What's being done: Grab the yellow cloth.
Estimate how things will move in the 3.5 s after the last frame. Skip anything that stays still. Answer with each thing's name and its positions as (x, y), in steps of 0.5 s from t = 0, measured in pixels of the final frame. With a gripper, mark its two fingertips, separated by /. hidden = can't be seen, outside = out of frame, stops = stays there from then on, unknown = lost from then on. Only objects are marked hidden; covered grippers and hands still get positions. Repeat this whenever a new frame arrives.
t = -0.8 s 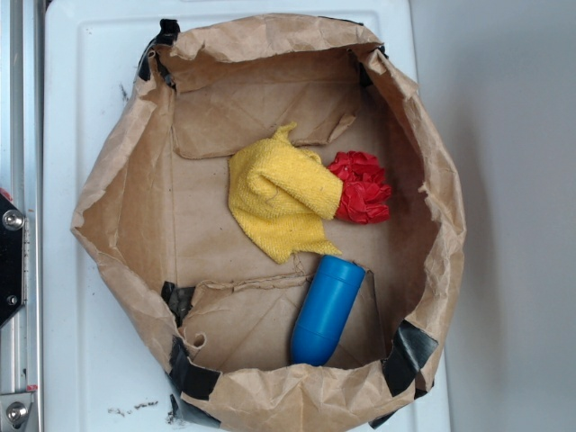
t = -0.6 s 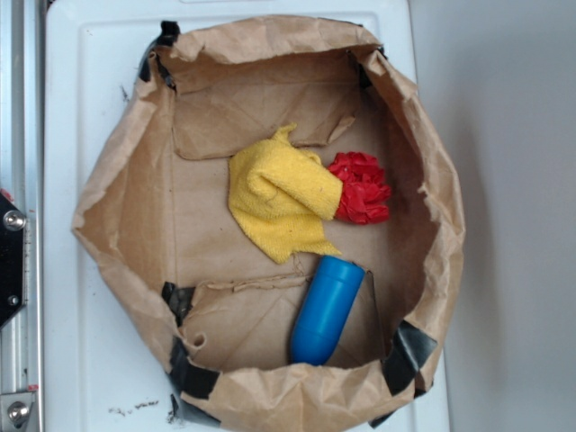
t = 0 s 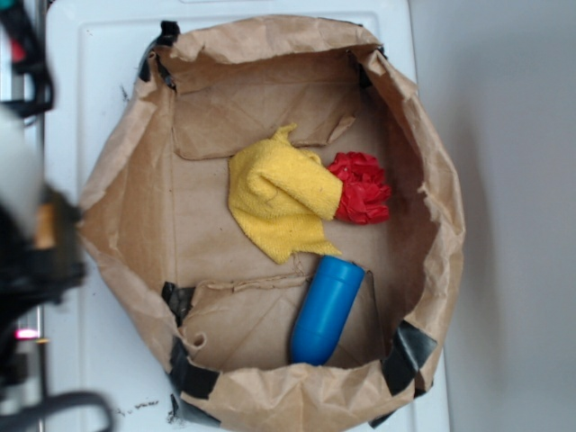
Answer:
yellow cloth: (282, 196) (282, 196) (282, 196) (282, 196) (282, 196) (282, 196) (297, 201) (285, 203)
black robot gripper: (32, 212)/(32, 283) (221, 138)/(217, 218) (246, 131)/(242, 207) (269, 128)/(266, 199) (286, 139)/(284, 207) (289, 157)/(286, 219) (311, 179)/(309, 214) (318, 182)/(316, 204)

